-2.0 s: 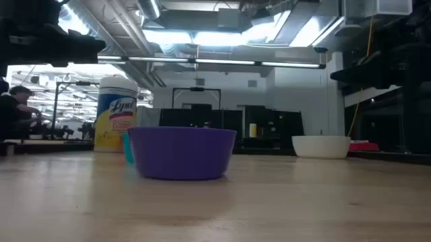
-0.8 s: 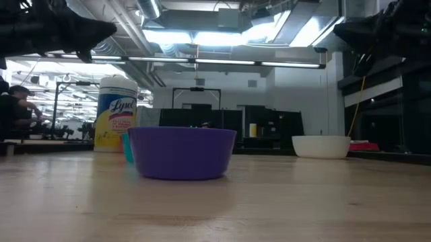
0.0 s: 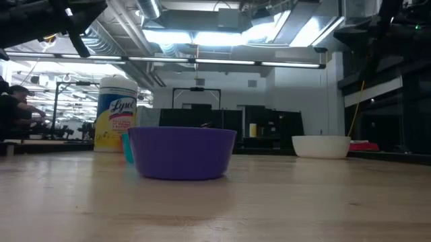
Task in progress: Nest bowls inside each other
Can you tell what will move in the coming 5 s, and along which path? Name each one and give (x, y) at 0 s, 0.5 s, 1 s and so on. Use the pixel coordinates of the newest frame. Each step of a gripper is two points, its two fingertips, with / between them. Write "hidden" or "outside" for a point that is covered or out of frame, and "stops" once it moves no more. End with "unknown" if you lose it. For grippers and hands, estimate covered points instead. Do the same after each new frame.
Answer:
robot's left gripper: (108, 5)/(107, 2) outside outside (143, 54)/(144, 51) (157, 55)/(160, 52) (165, 48)/(167, 44) (167, 46)/(169, 42) stops
robot's right gripper: (334, 32)/(333, 34) (334, 33)/(333, 35) outside (284, 32)/(285, 34) (368, 14)/(367, 17) outside outside outside outside outside outside

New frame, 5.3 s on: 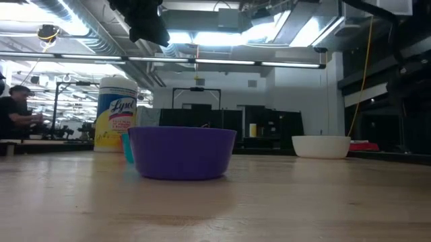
green bowl: hidden (302, 71) (302, 94) (316, 114) (321, 130) (325, 142) hidden hidden hidden hidden hidden
robot's left gripper: (167, 46)/(169, 41) (167, 45)/(169, 40) (168, 45)/(170, 40) (169, 44)/(171, 39) (170, 43)/(172, 38) (170, 42)/(172, 37) (167, 61)/(169, 57) (153, 109)/(155, 107) (152, 134)/(155, 131) (150, 135)/(153, 133) (165, 119)/(169, 116)
robot's right gripper: outside (303, 104)/(304, 104) (299, 115)/(299, 115) (331, 120)/(331, 120) (330, 120)/(330, 120) (319, 113)/(330, 117) (250, 72)/(256, 81) (212, 39)/(217, 50) (211, 26)/(215, 37) (210, 22)/(213, 35) (209, 17)/(212, 30)

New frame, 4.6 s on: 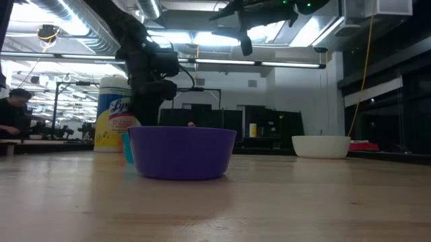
red bowl: hidden hidden hidden (170, 123) (176, 0) hidden hidden hidden hidden hidden hidden
robot's left gripper: (153, 133)/(156, 131) (158, 122)/(162, 120) (153, 142)/(156, 140) (177, 113)/(177, 113) outside outside outside outside outside outside outside
robot's right gripper: (210, 21)/(213, 34) (209, 15)/(212, 29) (209, 11)/(211, 25) outside/(216, 5) outside outside outside outside outside outside outside

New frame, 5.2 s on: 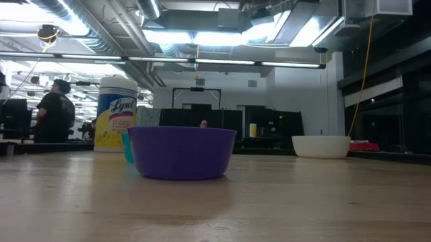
red bowl: hidden hidden (272, 89) (304, 116) (316, 127) (322, 130) hidden hidden hidden hidden hidden
robot's left gripper: outside outside outside outside outside outside outside outside (181, 49)/(180, 38) (136, 110)/(136, 103) (139, 128)/(141, 121)
robot's right gripper: outside outside (263, 79)/(263, 79) (287, 114)/(287, 114) (300, 122)/(300, 122) (308, 132)/(308, 132) (300, 134)/(306, 135) (280, 107)/(293, 114) (252, 9)/(252, 26) outside/(245, 5) outside

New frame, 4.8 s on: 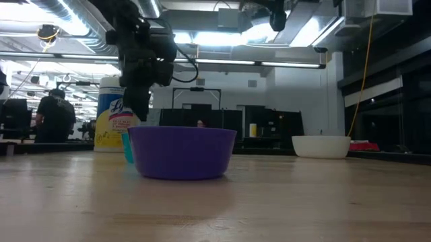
teal bowl: (157, 148) (157, 148) (158, 148) (152, 136) (188, 85) (201, 36) (207, 40) (209, 34) (217, 32) (237, 72) (280, 106)
robot's left gripper: (143, 120)/(145, 113) (141, 135)/(143, 129) (149, 140)/(151, 133) (149, 152)/(149, 152) (183, 84)/(183, 84) (194, 34)/(194, 34) (202, 36)/(202, 36) (204, 31)/(204, 31) (212, 21)/(213, 22) (203, 19)/(206, 22) (192, 9)/(196, 10)
robot's right gripper: outside outside outside outside outside/(243, 2) (239, 9)/(244, 22) (221, 23)/(228, 33) (224, 27)/(231, 35) (233, 40)/(233, 40) (245, 77)/(245, 77) (297, 109)/(297, 109)

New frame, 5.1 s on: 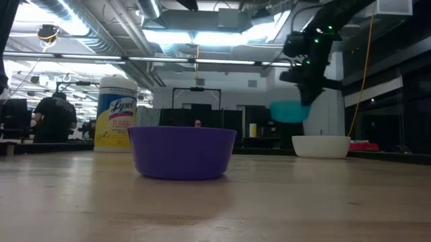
teal bowl: (290, 112) (312, 124) (315, 129) (318, 133) (315, 135) (307, 134) (299, 134) (290, 134) stops
white bowl: (321, 147) (321, 147) (321, 147) (321, 147) (318, 147) (313, 147) (304, 146) (296, 146) stops
robot's left gripper: (192, 9)/(196, 9) (193, 9)/(197, 9) (194, 9)/(198, 9) (195, 9)/(199, 8) (195, 9)/(199, 8) (196, 9)/(200, 8) (195, 12)/(198, 10) (195, 18)/(198, 16) stops
robot's right gripper: (304, 110)/(304, 110) (328, 122)/(328, 122) (330, 122)/(330, 122) (327, 123)/(333, 123) (326, 123)/(334, 123) (310, 119)/(312, 120) (320, 121)/(320, 121) (307, 132)/(307, 132) (298, 111)/(300, 111) (300, 110)/(309, 114) (297, 119)/(304, 122)

